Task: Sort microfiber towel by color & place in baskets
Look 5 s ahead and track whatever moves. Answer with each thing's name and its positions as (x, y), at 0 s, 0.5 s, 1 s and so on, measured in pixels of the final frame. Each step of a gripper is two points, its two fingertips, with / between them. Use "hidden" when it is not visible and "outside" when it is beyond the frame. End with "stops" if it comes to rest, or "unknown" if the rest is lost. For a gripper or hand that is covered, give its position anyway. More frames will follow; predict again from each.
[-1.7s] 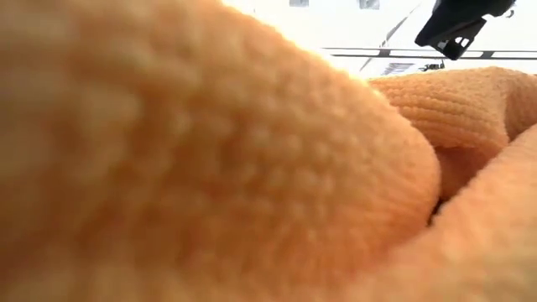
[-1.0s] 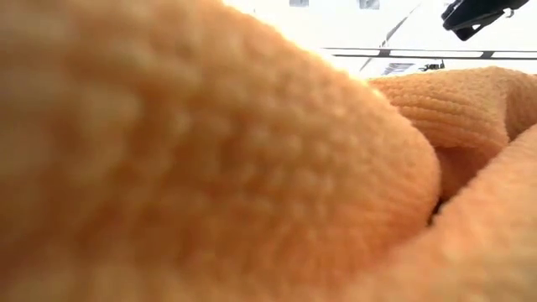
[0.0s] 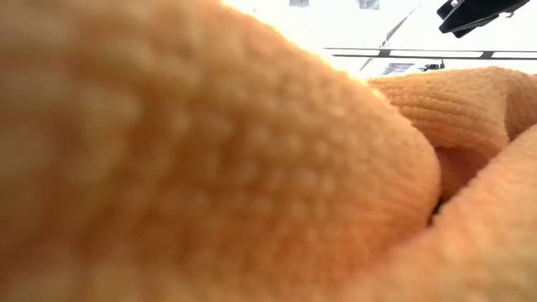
robot's left gripper: (57, 11)/(57, 11) outside outside outside outside outside outside outside outside outside outside
robot's right gripper: (442, 30)/(442, 30) (442, 30)/(442, 30) (442, 30)/(442, 30) (442, 30)/(442, 30) (442, 30)/(442, 30) (442, 30)/(442, 30) (442, 31)/(442, 31) (443, 32)/(443, 32) (443, 32)/(443, 32) (442, 25)/(442, 25) outside

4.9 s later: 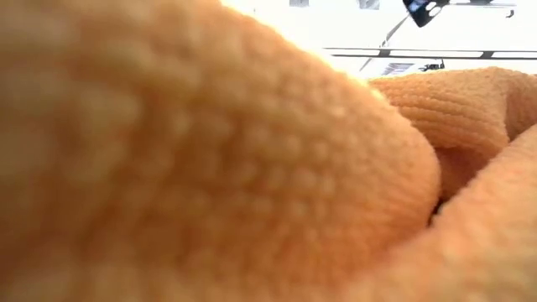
robot's right gripper: outside outside outside (18, 21)/(49, 48) outside/(18, 90) (22, 124)/(28, 126) (13, 126)/(13, 126) outside outside (129, 62)/(142, 71) (265, 133)/(265, 133)

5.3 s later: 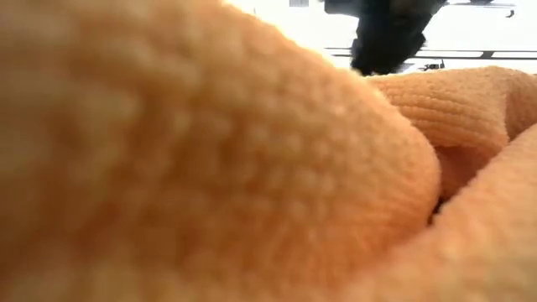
green microfiber towel: hidden (245, 17) (279, 30) hidden hidden hidden hidden hidden hidden hidden hidden
robot's left gripper: outside outside outside (278, 27)/(278, 27) (277, 80)/(277, 80) (275, 124)/(275, 124) (271, 114)/(276, 113) (278, 54)/(280, 52) (245, 23)/(245, 23) (202, 1)/(202, 1) (188, 5)/(188, 5)
robot's right gripper: (340, 107)/(340, 107) (407, 80)/(407, 80) (396, 74)/(396, 74) (380, 75)/(380, 75) (381, 78)/(381, 78) (381, 77)/(381, 77) (381, 77)/(381, 77) (383, 79)/(383, 79) (385, 79)/(385, 79) (395, 64)/(395, 64) (479, 92)/(479, 92)

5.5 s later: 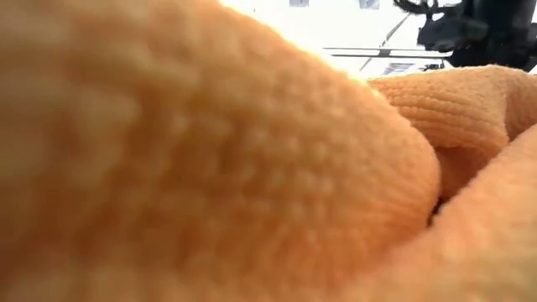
orange microfiber towel: hidden hidden hidden hidden (374, 56) (370, 55) (380, 30) (395, 41) (390, 83) hidden hidden
robot's left gripper: (153, 11)/(153, 11) outside outside outside outside outside (177, 16)/(177, 16) (168, 21)/(168, 21) (175, 11)/(175, 11) outside (179, 3)/(179, 3)
robot's right gripper: (467, 118)/(478, 119) (497, 177)/(510, 173) (458, 150)/(458, 150) (378, 32)/(378, 32) (375, 8)/(375, 8) (371, 4)/(371, 4) outside outside (392, 40)/(392, 40) (381, 86)/(381, 86) (386, 115)/(386, 115)

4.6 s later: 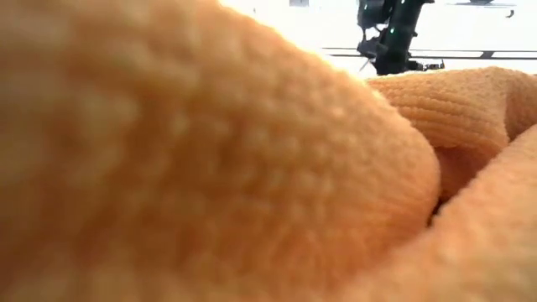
robot's left gripper: outside (179, 3)/(179, 3) (179, 6)/(179, 6) (177, 12)/(177, 12) (173, 18)/(173, 18) (169, 14)/(169, 14) (163, 12)/(163, 12) (175, 18)/(173, 8) (159, 18)/(157, 9) (14, 66)/(7, 57) outside
robot's right gripper: (380, 95)/(380, 95) (390, 129)/(390, 129) (391, 144)/(392, 145) (380, 119)/(388, 121) (381, 77)/(382, 77) (359, 34)/(360, 34) (367, 36)/(367, 36) (384, 51)/(384, 51) (415, 49)/(415, 49) (435, 70)/(435, 70) (440, 66)/(440, 66)

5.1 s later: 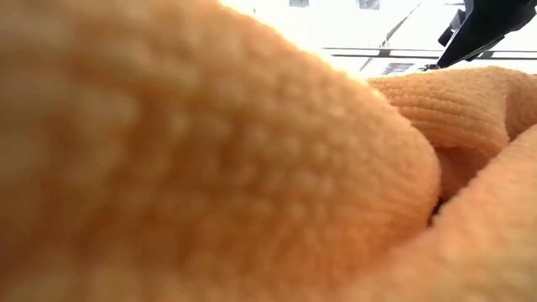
orange microfiber towel: hidden hidden hidden hidden hidden hidden (204, 21) (225, 25) (235, 30) (245, 36) (269, 41)
robot's right gripper: (440, 66)/(440, 66) (440, 66)/(440, 66) (440, 66)/(440, 66) (438, 62)/(438, 62) (437, 60)/(437, 60) (436, 61)/(436, 61) (394, 19)/(393, 24) outside outside/(236, 1) (219, 7)/(221, 8) (270, 33)/(271, 33)

